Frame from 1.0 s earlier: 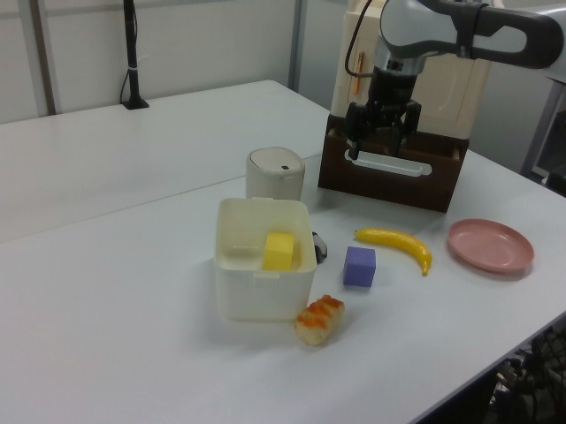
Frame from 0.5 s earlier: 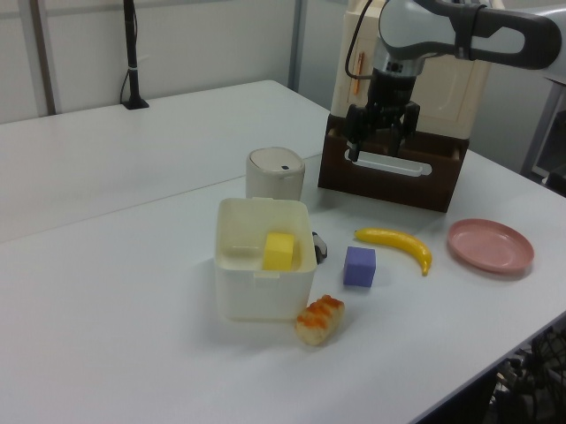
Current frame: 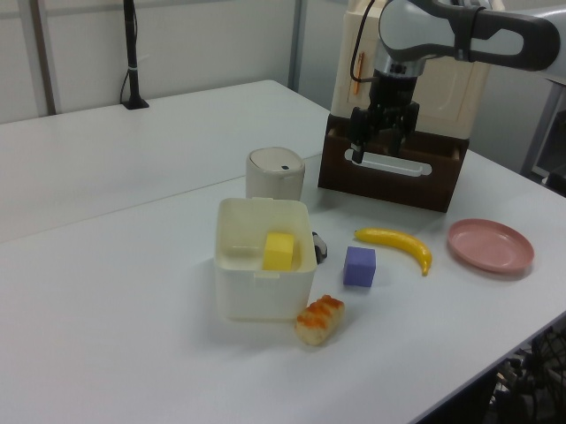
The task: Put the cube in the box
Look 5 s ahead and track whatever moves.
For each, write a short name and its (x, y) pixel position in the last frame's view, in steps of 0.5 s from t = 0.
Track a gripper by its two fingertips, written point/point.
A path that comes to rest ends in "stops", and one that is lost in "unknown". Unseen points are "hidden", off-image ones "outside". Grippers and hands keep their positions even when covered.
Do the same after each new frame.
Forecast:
purple cube: (359, 267) (359, 267) (359, 267) (359, 267) (359, 267) (359, 267) (360, 267) (359, 260) (351, 218) (324, 188) (276, 262)
gripper: (391, 154)/(358, 162) (391, 159)/(359, 168) (398, 188)/(360, 190) (394, 220)/(356, 220) (380, 243)/(341, 241) (383, 255)/(343, 254) (382, 264)/(344, 264) (373, 266)/(348, 265) (365, 214)/(342, 212) (331, 175)/(308, 172) (308, 184)/(269, 182)

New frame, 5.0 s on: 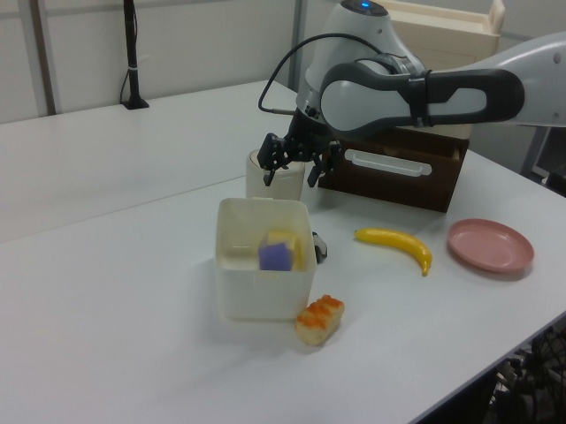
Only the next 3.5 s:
purple cube: (276, 261) (281, 284) stops
gripper: (307, 184)/(269, 183) (310, 181)/(268, 179) (371, 172)/(332, 177) (391, 161)/(353, 171) (383, 179)/(346, 186) (381, 173)/(344, 179) (380, 157)/(343, 160) (383, 155)/(347, 158)

